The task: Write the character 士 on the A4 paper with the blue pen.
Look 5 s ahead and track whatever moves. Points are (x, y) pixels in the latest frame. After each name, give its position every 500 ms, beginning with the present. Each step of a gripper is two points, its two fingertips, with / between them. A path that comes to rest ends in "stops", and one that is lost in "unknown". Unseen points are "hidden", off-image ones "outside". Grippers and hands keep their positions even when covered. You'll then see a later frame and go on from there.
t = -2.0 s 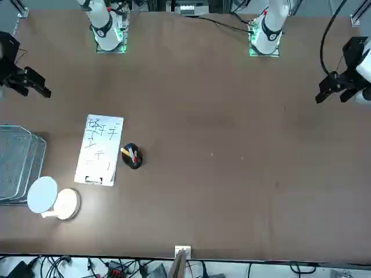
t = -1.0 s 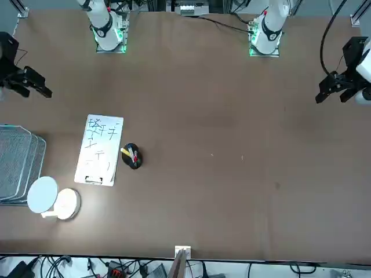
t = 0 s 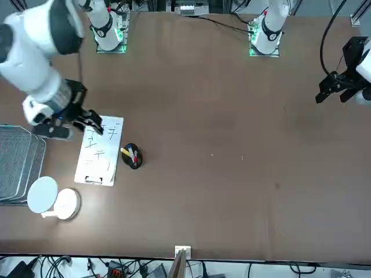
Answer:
left gripper: (83, 131)/(102, 134) (95, 134)/(112, 136) (106, 137)/(122, 138) (115, 141)/(129, 141) (119, 143)/(133, 144) (122, 146)/(135, 147) (124, 148)/(136, 149) (123, 150)/(134, 151) stops

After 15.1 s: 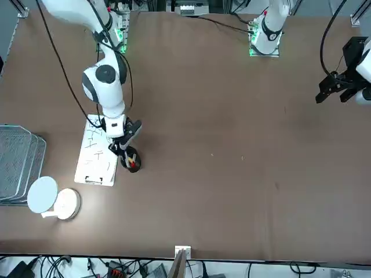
blue pen: (126, 156) (123, 154) (117, 145) (84, 142) (69, 139) (71, 142) (76, 147) (81, 144) (87, 138) (90, 135) (92, 133)
left gripper: (124, 155)/(127, 153) (121, 153)/(124, 151) (113, 144)/(118, 141) (80, 141)/(84, 138) (65, 139)/(69, 136) (67, 142)/(70, 140) (72, 147)/(75, 144) (78, 144)/(81, 141) (85, 138)/(87, 136) (88, 135)/(90, 133) (90, 134)/(92, 131)

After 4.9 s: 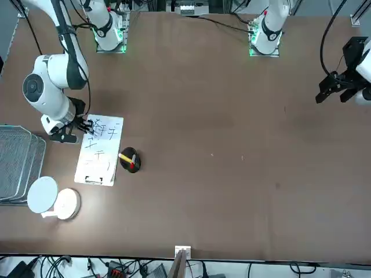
left gripper: (90, 134)/(92, 131) (90, 134)/(92, 131) (91, 134)/(93, 131) (92, 133)/(94, 131) (94, 133)/(96, 131) (94, 134)/(97, 131) (96, 135)/(99, 133) (97, 136)/(100, 133) (94, 136)/(96, 134) (91, 136)/(93, 134) (88, 137)/(90, 135)

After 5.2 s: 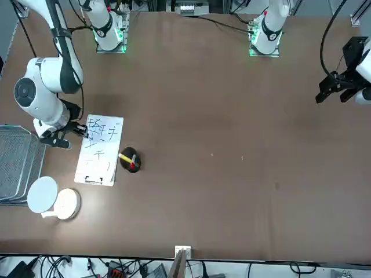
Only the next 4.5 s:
blue pen: (89, 137) (89, 137) (90, 137) (91, 138) (92, 138) (94, 139) (96, 140) stops
left gripper: (86, 137)/(89, 135) (88, 138)/(90, 135) (89, 138)/(91, 135) (90, 138)/(92, 136) (91, 139)/(93, 137) (92, 139)/(94, 137) (95, 140)/(97, 138) (98, 142)/(100, 139) (98, 141)/(100, 138) (96, 139)/(98, 137)

